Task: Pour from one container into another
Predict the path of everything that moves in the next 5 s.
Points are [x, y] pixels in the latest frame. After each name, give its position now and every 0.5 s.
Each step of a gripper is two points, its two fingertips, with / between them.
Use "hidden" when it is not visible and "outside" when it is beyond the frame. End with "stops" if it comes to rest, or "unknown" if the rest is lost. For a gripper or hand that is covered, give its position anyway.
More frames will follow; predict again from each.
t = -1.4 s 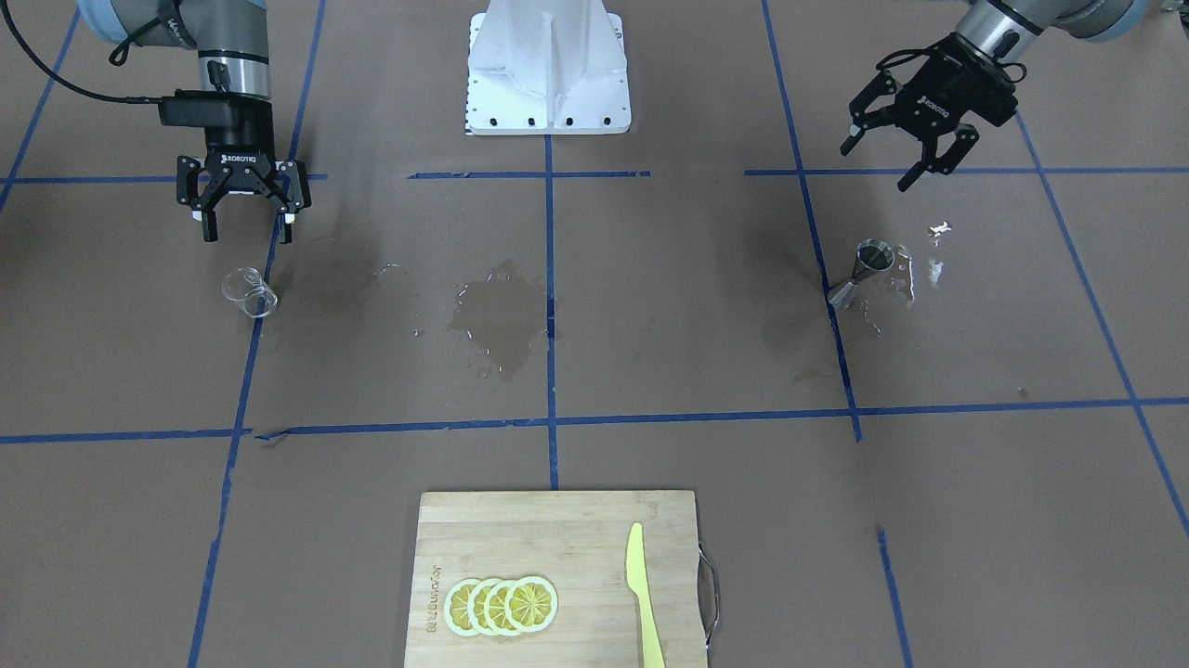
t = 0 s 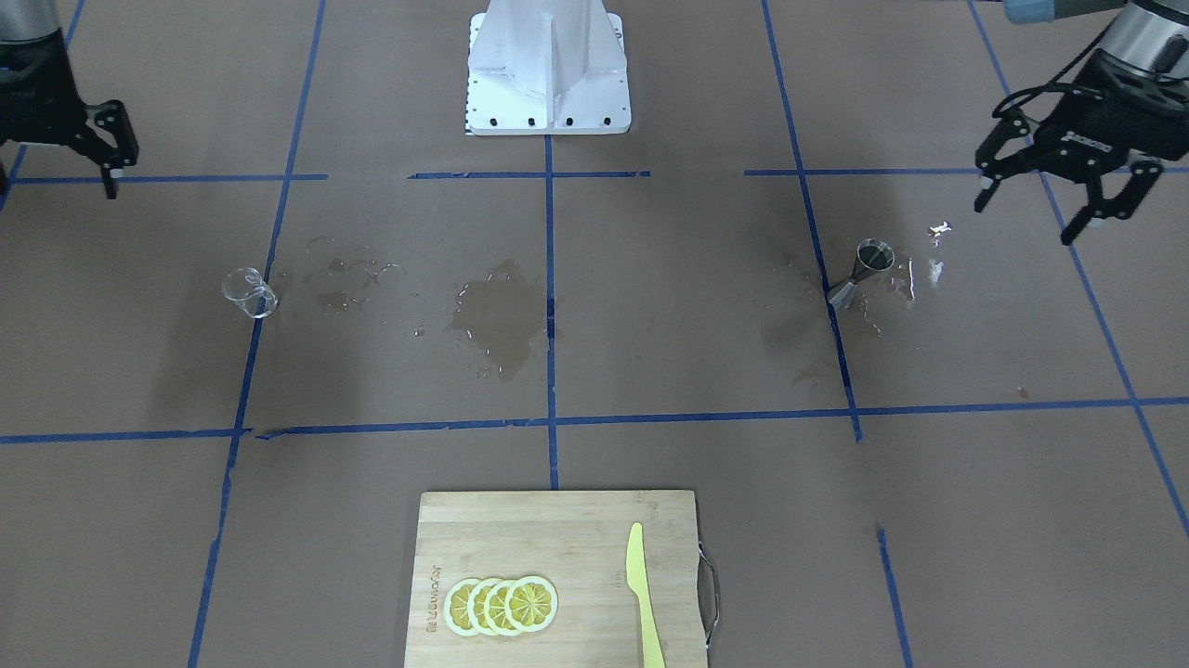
robot's left gripper: [1059, 241]/[978, 210] outside/[1163, 274] outside outside outside stops
robot's right gripper: [110, 193]/[10, 190] outside outside outside outside outside outside outside outside stops

